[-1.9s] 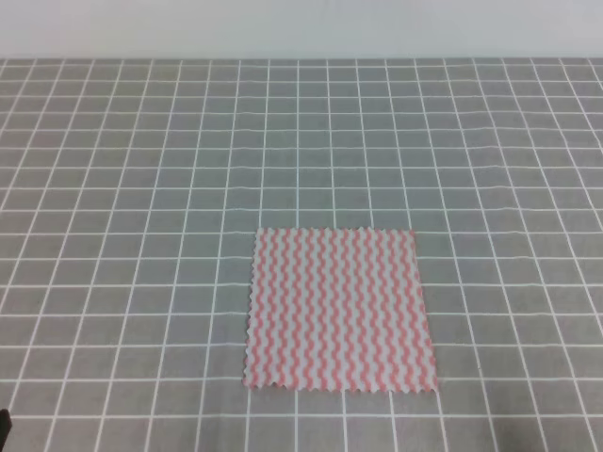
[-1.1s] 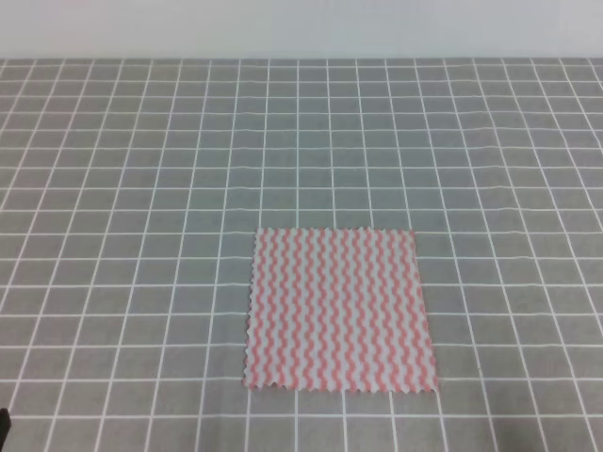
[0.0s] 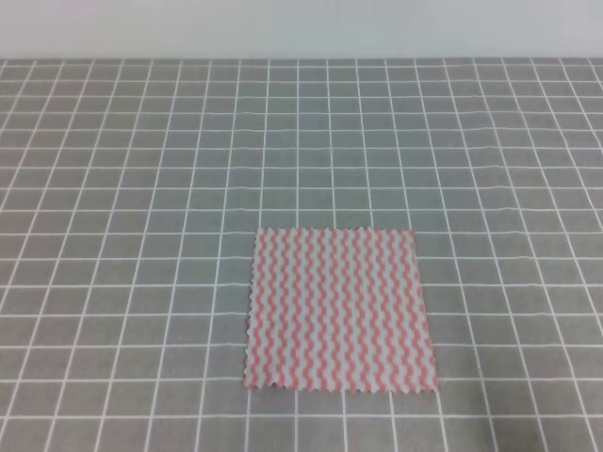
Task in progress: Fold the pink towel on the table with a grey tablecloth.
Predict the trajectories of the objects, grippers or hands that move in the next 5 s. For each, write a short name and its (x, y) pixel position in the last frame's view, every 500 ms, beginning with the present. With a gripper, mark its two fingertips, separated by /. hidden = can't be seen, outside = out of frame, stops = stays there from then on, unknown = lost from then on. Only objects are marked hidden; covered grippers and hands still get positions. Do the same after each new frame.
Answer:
left gripper: outside (13, 342)/(24, 356) (119, 330)/(119, 347) (201, 296)/(200, 314) (222, 305)/(220, 322) (238, 313)/(236, 330) (238, 312)/(236, 330) (237, 312)/(236, 330) (239, 313)/(237, 331) (241, 316)/(238, 333) (248, 322)/(245, 338)
right gripper: outside outside (575, 327)/(570, 344) (468, 321)/(466, 338) (442, 336)/(440, 358) (419, 348)/(419, 375) (412, 348)/(415, 377) (407, 348)/(412, 379) (408, 349)/(414, 380) (409, 351)/(417, 381) (405, 337)/(413, 366)

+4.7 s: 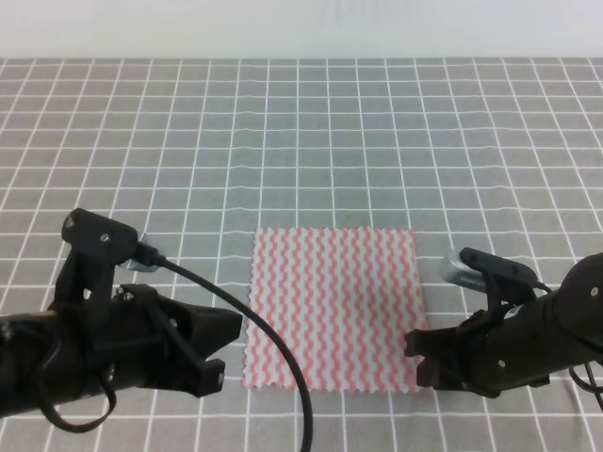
pink and white patterned towel: (338, 310) (335, 304) (332, 299) (330, 294) (330, 293) (330, 293) (330, 293) (330, 293) (330, 293) (331, 292) (335, 286)
left gripper: (241, 316)/(238, 334) (252, 325)/(249, 341) (263, 334)/(259, 347) (271, 339)/(271, 355) (270, 331)/(291, 370) (254, 353)/(268, 392) (258, 358)/(269, 388) (261, 363)/(271, 385) (265, 368)/(272, 382) (264, 356)/(268, 365) (268, 326)/(271, 333)
right gripper: (410, 351)/(418, 381) (402, 328)/(410, 356) (394, 305)/(402, 330) (388, 286)/(396, 309) (389, 283)/(397, 306) (389, 283)/(397, 306) (389, 283)/(397, 306) (389, 283)/(397, 306) (389, 285)/(396, 308) (388, 287)/(396, 311) (394, 276)/(401, 300)

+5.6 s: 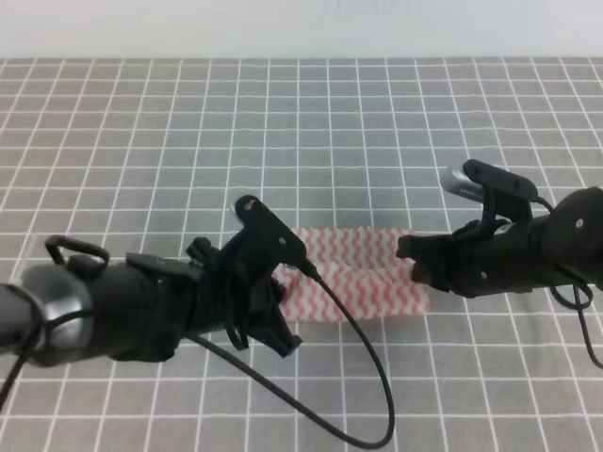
left gripper: (281, 284)/(284, 292) (276, 280)/(279, 287) (277, 272)/(279, 279) (285, 260)/(287, 267) (292, 249)/(293, 255) (292, 246)/(292, 252) (287, 253)/(288, 259) (285, 254)/(286, 261) (286, 253)/(287, 260) (280, 234)/(288, 244) (274, 218)/(289, 233)
right gripper: (405, 254)/(413, 276) (396, 248)/(404, 270) (394, 242)/(402, 264) (394, 234)/(402, 257) (397, 226)/(405, 249) (394, 216)/(401, 239) (390, 221)/(397, 246) stops

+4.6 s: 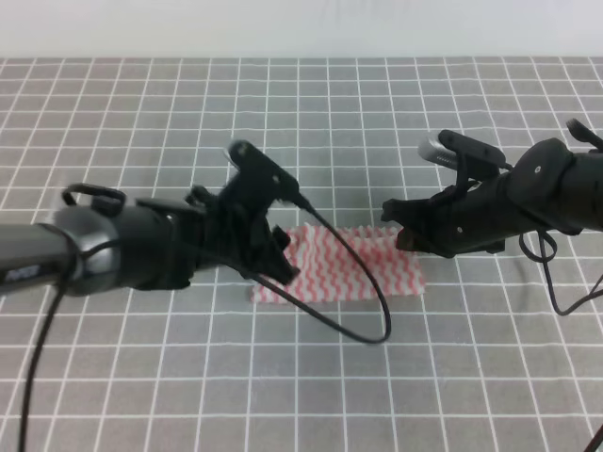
left gripper: (279, 230)/(288, 241) (273, 215)/(290, 231) (267, 200)/(291, 221) (273, 209)/(294, 231) (277, 217)/(295, 240) (276, 220)/(293, 243) (278, 230)/(293, 250) (281, 243)/(289, 255) (282, 247)/(284, 253) (268, 232)/(270, 238) (261, 221)/(263, 227)

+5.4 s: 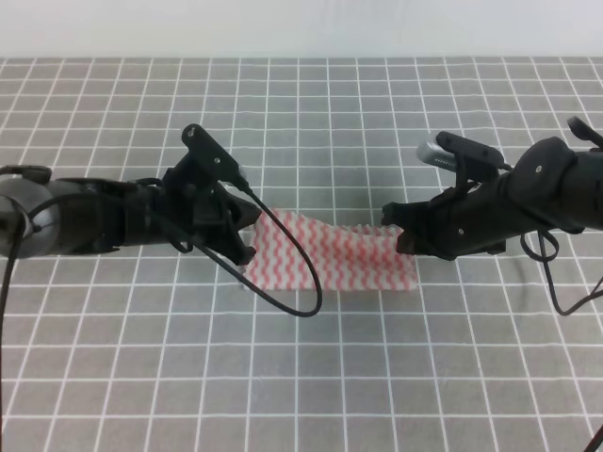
left gripper: (258, 209)/(259, 216) (250, 204)/(259, 215) (253, 165)/(276, 182) (275, 203)/(288, 216) (296, 242)/(300, 249) (294, 254)/(294, 261) (289, 263)/(288, 270) (293, 236)/(289, 244) (287, 238)/(284, 247) (284, 250)/(282, 259) (286, 256)/(284, 266)
right gripper: (389, 224)/(398, 249) (389, 224)/(398, 249) (389, 224)/(398, 249) (387, 203)/(393, 228) (384, 182)/(388, 208) (377, 211)/(386, 243) (371, 247)/(385, 284) (375, 237)/(389, 270) (381, 220)/(393, 252) (385, 216)/(394, 249) (382, 226)/(392, 260)

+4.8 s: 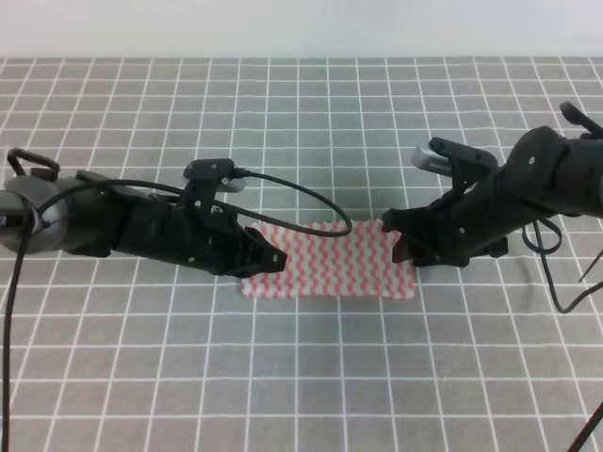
pink and white patterned towel: (327, 259) (327, 259) (327, 259) (323, 257) (312, 255) (310, 255) (296, 257) (293, 258) stops
left gripper: (285, 255)/(284, 266) (287, 256)/(285, 266) (288, 257)/(287, 268) (289, 258)/(288, 268) (288, 255)/(286, 265) (276, 249)/(275, 259) (274, 247)/(272, 257) (267, 243)/(265, 254) (258, 241)/(256, 252) (263, 248)/(261, 259) (264, 248)/(262, 259)
right gripper: (383, 226)/(394, 259) (380, 227)/(388, 262) (381, 226)/(393, 261) (374, 209)/(380, 242) (355, 196)/(351, 229) (353, 197)/(349, 231) (312, 199)/(309, 232) (293, 208)/(291, 243) (288, 213)/(286, 247) (283, 212)/(280, 247) (275, 215)/(274, 247)

